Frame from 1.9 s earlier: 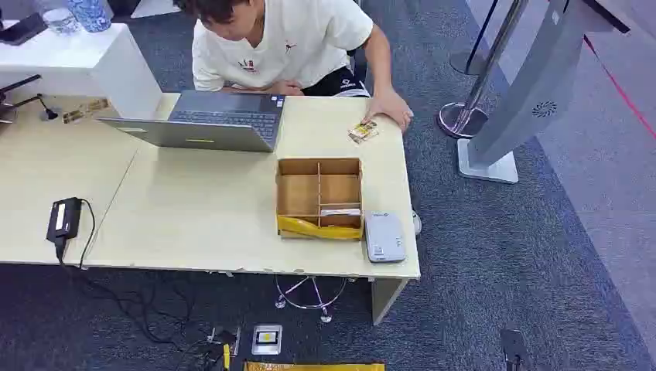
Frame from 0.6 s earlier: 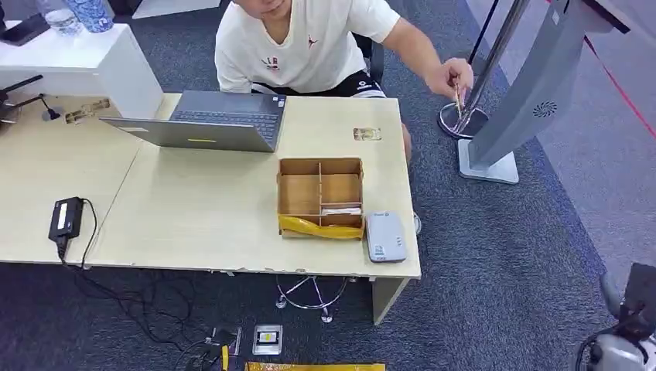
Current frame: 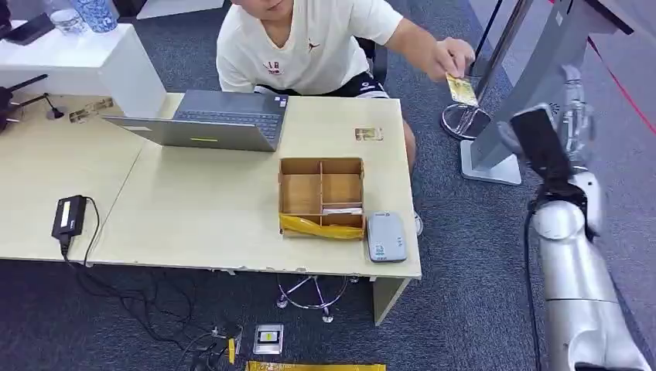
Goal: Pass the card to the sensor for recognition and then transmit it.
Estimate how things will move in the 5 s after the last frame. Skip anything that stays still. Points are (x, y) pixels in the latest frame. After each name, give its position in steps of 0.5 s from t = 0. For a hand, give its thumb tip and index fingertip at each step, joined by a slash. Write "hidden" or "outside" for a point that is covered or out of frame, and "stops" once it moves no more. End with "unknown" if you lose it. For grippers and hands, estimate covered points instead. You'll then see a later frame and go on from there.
yellow printed card: (462, 90) (404, 124) (402, 124) (413, 135) (408, 186) (397, 218) (392, 231) (399, 221) (426, 131) (440, 82) (435, 96)
robot hand: (501, 124)/(569, 68) (420, 124)/(442, 74) (408, 123)/(420, 83) (408, 141)/(404, 130) (403, 193)/(398, 183) (393, 226)/(391, 215) (389, 238)/(386, 228) (395, 227)/(391, 218) (420, 138)/(414, 126) (434, 91)/(427, 77) (431, 107)/(427, 92)
human hand on the right: (455, 76)/(463, 76) (391, 114)/(398, 118) (387, 118)/(390, 124) (388, 119)/(385, 130) (381, 132)/(388, 140) (380, 134)/(388, 141) (379, 134)/(388, 142) (380, 135)/(388, 143) (387, 103)/(387, 109) (398, 88)/(397, 91) (413, 100)/(419, 98)

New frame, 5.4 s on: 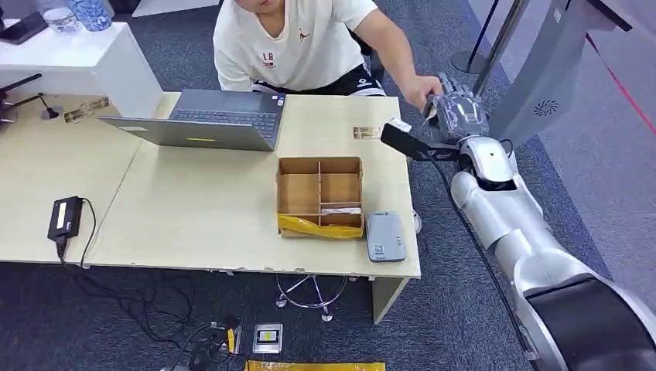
yellow printed card: (432, 107) (406, 105) (383, 122) (369, 132) stops
robot hand: (428, 118)/(427, 104) (433, 123)/(441, 72) (429, 127)/(438, 63) (407, 144)/(412, 79) (362, 186)/(357, 134) (336, 228)/(325, 174) (328, 247)/(318, 185) (317, 253)/(304, 191) (303, 253)/(286, 196) (303, 245)/(290, 188) (314, 223)/(308, 165)
human hand on the right: (424, 109)/(435, 102) (406, 104)/(415, 108) (399, 112)/(411, 119) (395, 119)/(409, 126) (399, 124)/(411, 128) (405, 130)/(413, 129) (405, 130)/(413, 129) (403, 129)/(411, 130) (398, 127)/(407, 131) stops

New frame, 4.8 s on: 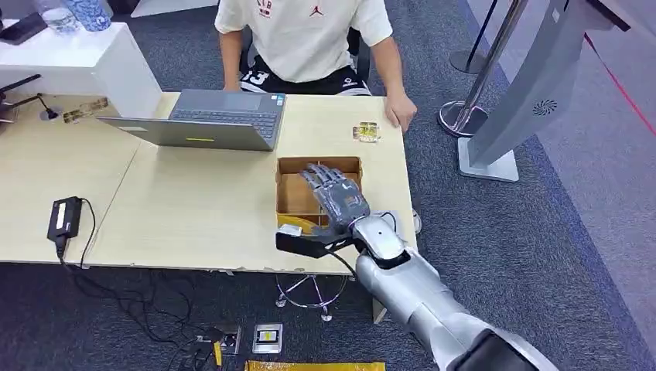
yellow printed card: hidden hidden (339, 211) (339, 211) (339, 211) (338, 208) (337, 205) (343, 188) (351, 167) (386, 76) (397, 61)
robot hand: (310, 232)/(301, 172) (322, 211)/(319, 155) (316, 228)/(309, 177) (316, 227)/(309, 179) (322, 223)/(317, 179) (328, 218)/(323, 188) (333, 213)/(330, 197) (343, 192)/(339, 178) (354, 167)/(350, 153) (390, 79)/(388, 62) (404, 62)/(400, 45)
human hand on the right: (396, 126)/(405, 131) (396, 126)/(405, 133) (395, 126)/(405, 133) (395, 126)/(405, 133) (395, 125)/(404, 133) (394, 125)/(404, 133) (394, 125)/(404, 132) (394, 124)/(404, 132) (395, 123)/(405, 132) (360, 53)/(361, 42) (387, 62)/(395, 68)

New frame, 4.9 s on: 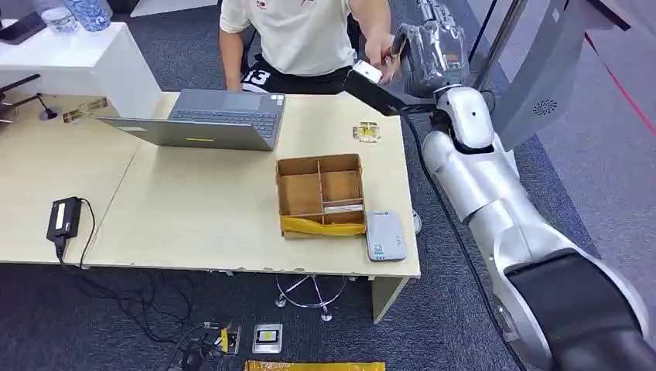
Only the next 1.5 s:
yellow printed card: (391, 65) (421, 47) (398, 69) (362, 109)
robot hand: (398, 65)/(395, 47) (427, 53)/(421, 38) (441, 87)/(446, 46) (457, 138)/(470, 97)
human hand on the right: (379, 64)/(387, 74) (420, 55)/(425, 44) (394, 74)/(401, 73) (364, 105)/(367, 116)

